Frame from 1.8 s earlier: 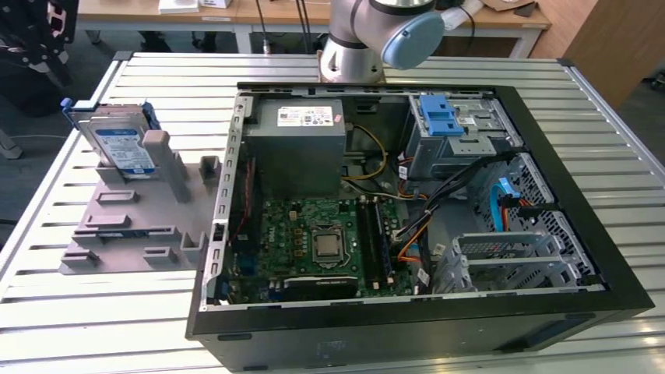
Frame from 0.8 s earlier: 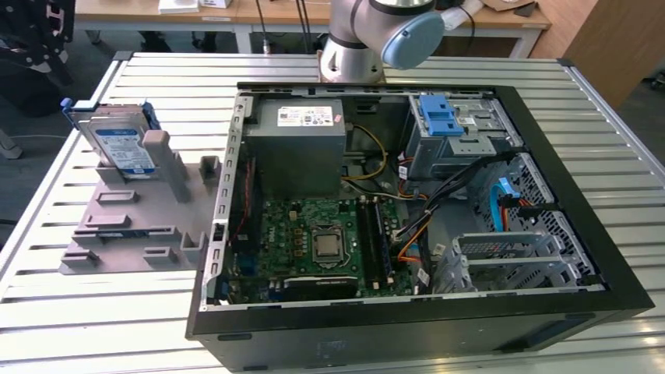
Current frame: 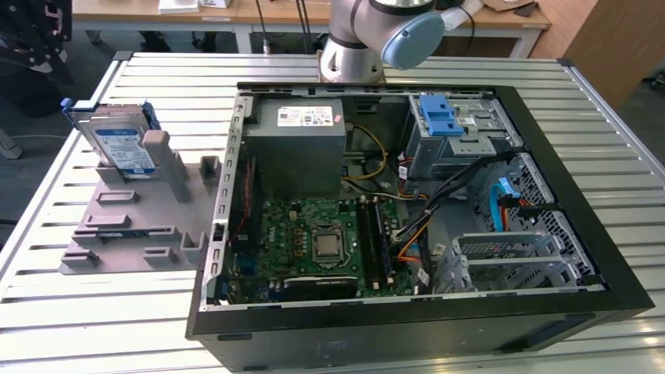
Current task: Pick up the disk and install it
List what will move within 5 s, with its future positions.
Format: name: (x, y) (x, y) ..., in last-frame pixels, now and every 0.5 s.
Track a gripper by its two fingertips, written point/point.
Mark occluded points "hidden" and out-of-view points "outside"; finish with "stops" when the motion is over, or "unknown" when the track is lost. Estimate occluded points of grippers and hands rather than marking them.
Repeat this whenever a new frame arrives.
gripper: (66, 88)/(66, 88) (67, 88)/(66, 88) (67, 88)/(66, 88) (66, 88)/(66, 89) (67, 89)/(66, 89) (68, 86)/(65, 92) (72, 82)/(62, 96) (77, 81)/(62, 103) (81, 85)/(66, 106) (83, 89)/(69, 110) (84, 91)/(70, 112)

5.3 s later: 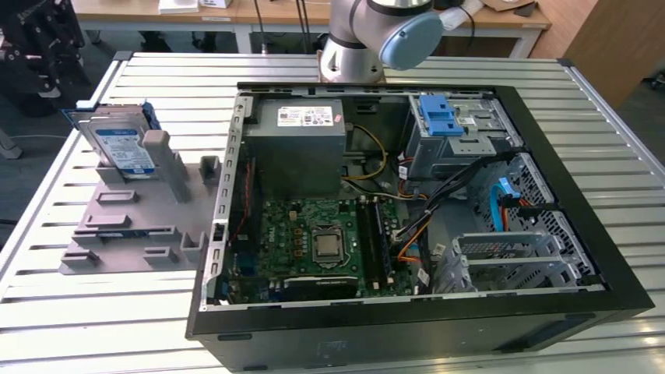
gripper: (85, 92)/(71, 113) (87, 96)/(74, 117) (88, 97)/(75, 118) (89, 97)/(75, 118) (90, 98)/(76, 118) (89, 99)/(76, 119) (90, 100)/(77, 120) (90, 103)/(78, 123) (92, 106)/(79, 126) stops

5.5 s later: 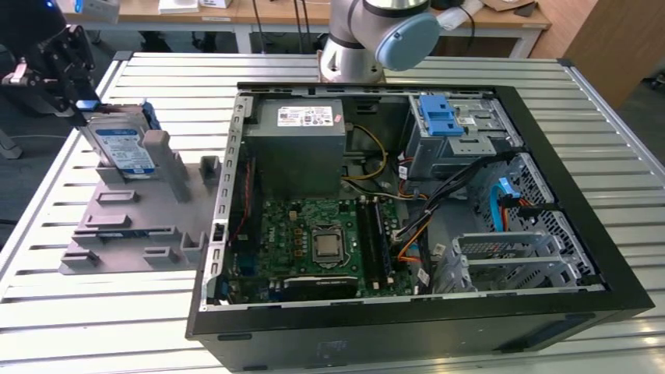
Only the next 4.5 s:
gripper: (95, 109)/(83, 129) (96, 110)/(84, 130) (97, 112)/(86, 132) (99, 114)/(89, 134) (101, 117)/(91, 136) (102, 119)/(92, 138) (101, 122)/(93, 138) stops

